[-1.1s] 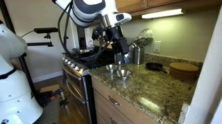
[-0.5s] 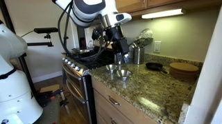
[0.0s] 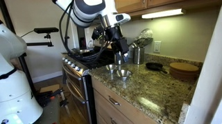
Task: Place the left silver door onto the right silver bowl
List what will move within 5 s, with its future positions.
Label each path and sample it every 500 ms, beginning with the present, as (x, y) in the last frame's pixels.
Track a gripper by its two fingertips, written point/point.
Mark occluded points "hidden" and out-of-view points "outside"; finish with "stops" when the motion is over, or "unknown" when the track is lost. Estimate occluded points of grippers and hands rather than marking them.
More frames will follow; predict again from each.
gripper: (127, 61)/(120, 60) (125, 60)/(118, 59) (125, 62)/(118, 60) (123, 62)/(115, 60) (121, 65)/(112, 62) (120, 67)/(112, 64) (119, 67)/(111, 64) (119, 68)/(111, 65) stops

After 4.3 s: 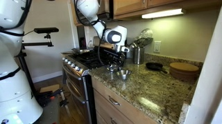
small silver bowl: (112, 69) (112, 69) (112, 69) (112, 69) (113, 68) (115, 68) (118, 68) (124, 67) (125, 69) (124, 73) (123, 74)
gripper: (119, 70)/(111, 67) (119, 70)/(111, 66) (118, 70)/(110, 66) (117, 72)/(111, 68) (116, 71)/(113, 69) (116, 69)/(115, 69) (122, 68)/(121, 68) (130, 67)/(129, 67) (134, 69)/(133, 68) (131, 73)/(131, 73) (129, 76)/(127, 75)

